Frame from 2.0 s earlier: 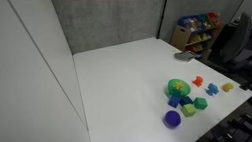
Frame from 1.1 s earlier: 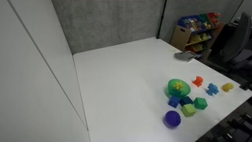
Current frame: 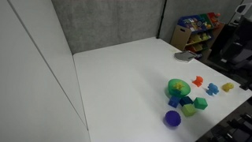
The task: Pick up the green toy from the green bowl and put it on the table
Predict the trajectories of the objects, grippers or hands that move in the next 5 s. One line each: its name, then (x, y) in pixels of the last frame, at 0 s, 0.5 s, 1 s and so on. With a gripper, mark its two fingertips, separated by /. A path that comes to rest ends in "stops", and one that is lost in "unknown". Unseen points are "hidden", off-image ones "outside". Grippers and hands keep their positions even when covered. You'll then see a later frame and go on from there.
gripper: (229, 60)/(221, 66) (210, 71)/(203, 77) (206, 81)/(198, 86) (201, 86)/(193, 91) (197, 85)/(189, 89) (193, 80)/(184, 83) (192, 82)/(182, 84) (191, 81)/(181, 84) (191, 85)/(181, 88) (190, 89)/(180, 91) (189, 90)/(179, 92)

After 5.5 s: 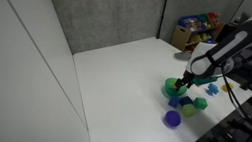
dark green animal toy: (174, 90) (173, 90) (173, 90) (173, 90) (173, 90) (173, 89) (172, 89) (171, 89) (170, 86) (172, 82) (179, 76)
gripper: (187, 88)/(177, 90) (186, 85)/(175, 87) (183, 85)/(173, 87) (183, 87)/(173, 88) (182, 90)/(172, 91) (179, 91)/(170, 92) (177, 91)/(169, 92) (175, 91)/(170, 92) (174, 89)/(169, 89) (176, 83)/(171, 83) (182, 76)/(177, 77)

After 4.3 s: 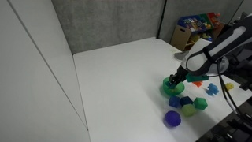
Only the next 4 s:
dark green animal toy: (170, 84) (177, 78) (183, 77) (190, 86) (197, 95) (199, 97) stops
gripper: (175, 85)/(170, 86) (179, 78)/(174, 79) (192, 73)/(187, 73) (209, 75)/(202, 75) (215, 77)/(204, 79) (218, 73)/(208, 75) (222, 63)/(211, 66) (239, 53)/(229, 57) outside

